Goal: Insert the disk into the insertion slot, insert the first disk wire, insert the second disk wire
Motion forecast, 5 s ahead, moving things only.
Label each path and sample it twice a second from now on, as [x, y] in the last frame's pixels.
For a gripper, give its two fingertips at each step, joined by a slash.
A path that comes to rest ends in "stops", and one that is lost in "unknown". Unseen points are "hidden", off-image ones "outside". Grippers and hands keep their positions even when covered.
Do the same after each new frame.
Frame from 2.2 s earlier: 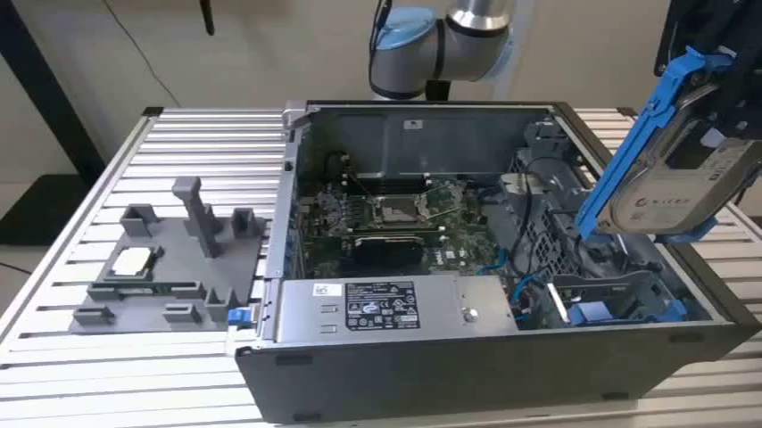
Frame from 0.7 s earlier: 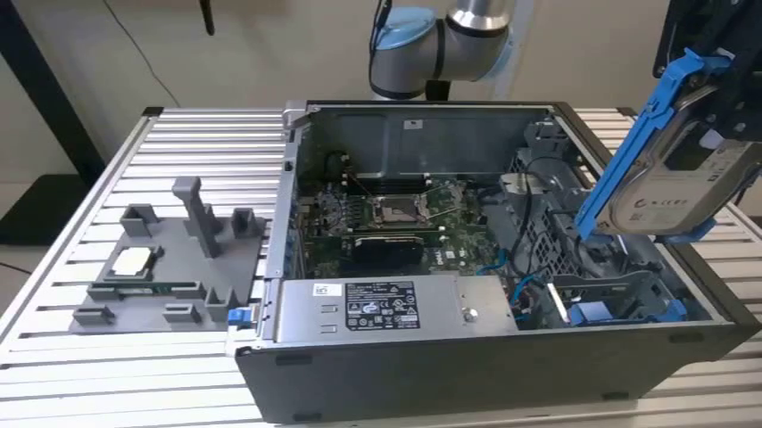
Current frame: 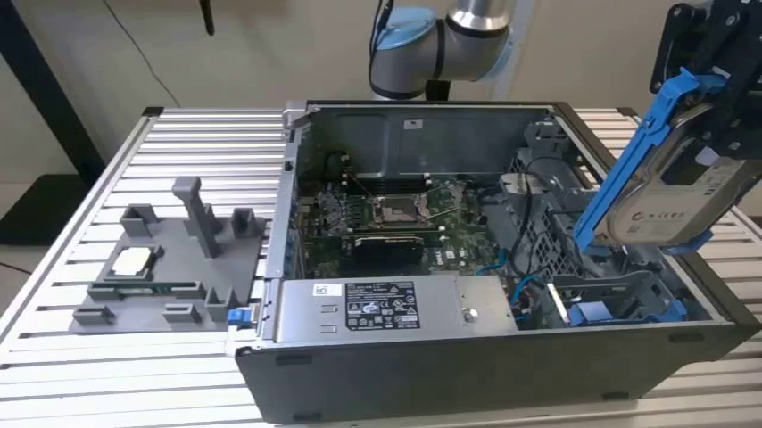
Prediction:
hard disk in blue caddy: [668, 176] [663, 189] [658, 202] [651, 212] [644, 221] [639, 229] [633, 237] [627, 250] [619, 266] [612, 282] [605, 299]
gripper: [658, 163]/[677, 182] [655, 175]/[673, 195] [650, 186]/[668, 206] [645, 195]/[662, 214] [640, 203]/[656, 223] [634, 211]/[650, 231] [630, 219]/[645, 238] [628, 226]/[643, 245] [627, 231]/[642, 250] [622, 237]/[636, 257] [620, 239]/[635, 260]

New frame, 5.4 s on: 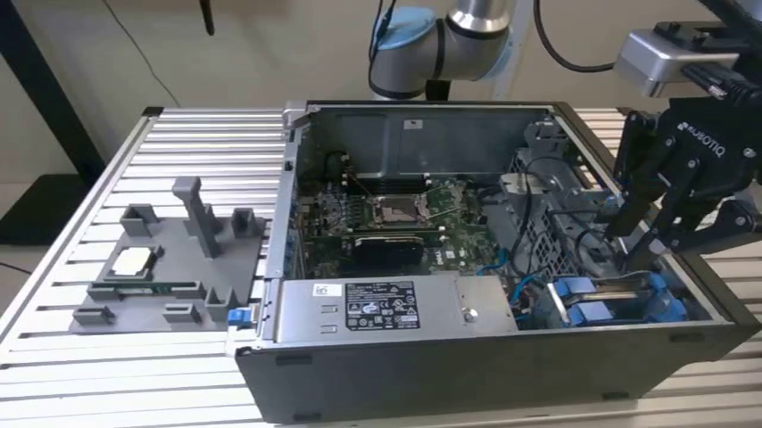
gripper: [621, 233]/[640, 260] [622, 225]/[641, 251] [621, 219]/[640, 245] [618, 212]/[636, 237] [613, 205]/[630, 229] [609, 203]/[625, 227] [606, 202]/[621, 226] [603, 199]/[617, 223] [605, 204]/[614, 219] [607, 208]/[611, 216] [608, 211]/[613, 219]

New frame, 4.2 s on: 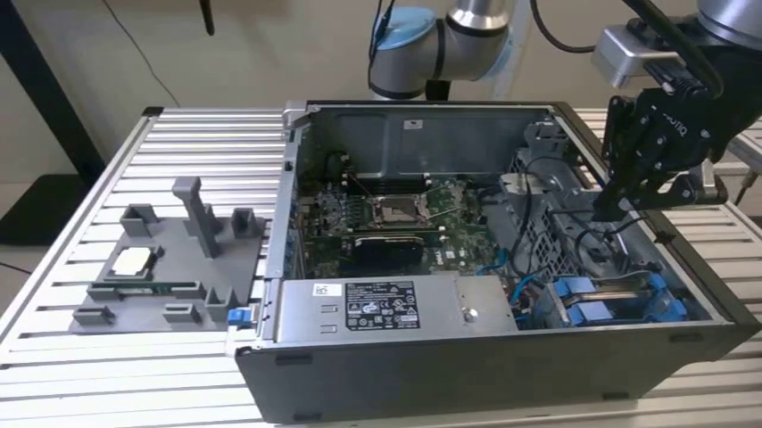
black disk cable with wide connector: [579, 214] [579, 215] [580, 217] [582, 220] [583, 224] [585, 227] [586, 229] stops
gripper: [607, 208]/[612, 215] [607, 209]/[612, 216] [609, 213]/[614, 221] [614, 223]/[619, 231] [618, 232]/[623, 240] [620, 238]/[625, 246] [624, 243]/[629, 251] [631, 245]/[637, 253] [630, 250]/[636, 257] [630, 255]/[636, 263] [634, 260]/[639, 268]

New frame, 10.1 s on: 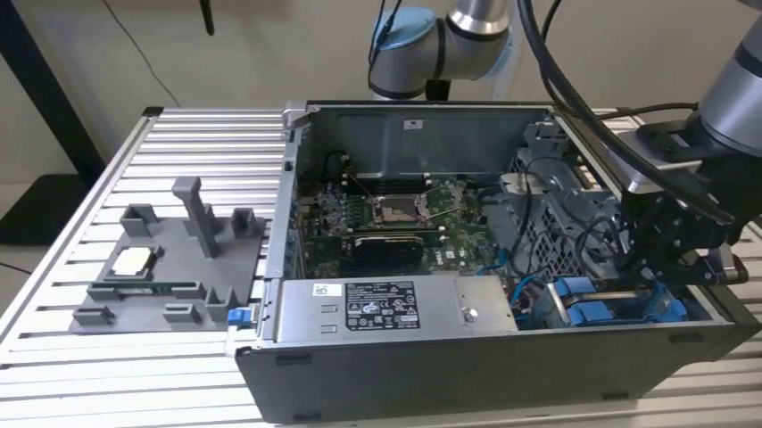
gripper: [630, 273]/[635, 280] [628, 271]/[636, 283] [633, 262]/[643, 276] [638, 256]/[648, 270] [643, 248]/[653, 262] [646, 241]/[656, 255] [646, 237]/[656, 251] [652, 233]/[662, 246] [663, 230]/[673, 244] [673, 226]/[684, 240] [676, 227]/[687, 241]

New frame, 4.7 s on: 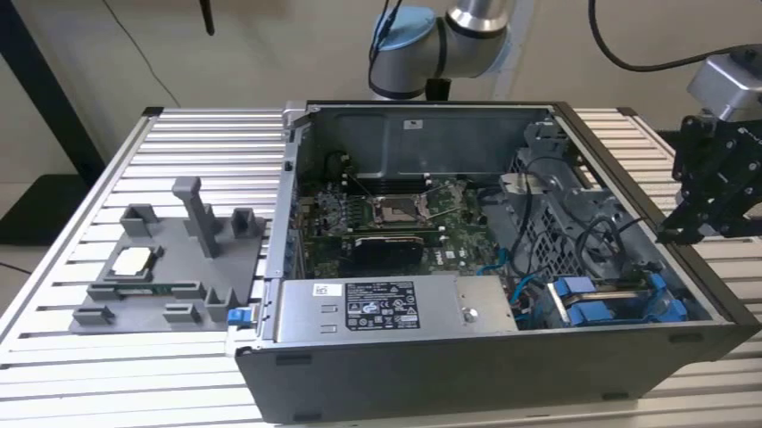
gripper: [676, 226]/[687, 239] [675, 227]/[685, 241] [671, 225]/[681, 239] [669, 223]/[678, 237] [667, 223]/[676, 237] [667, 224]/[675, 238] [669, 225]/[676, 237] [671, 228]/[674, 234] [670, 227]/[673, 231] stops

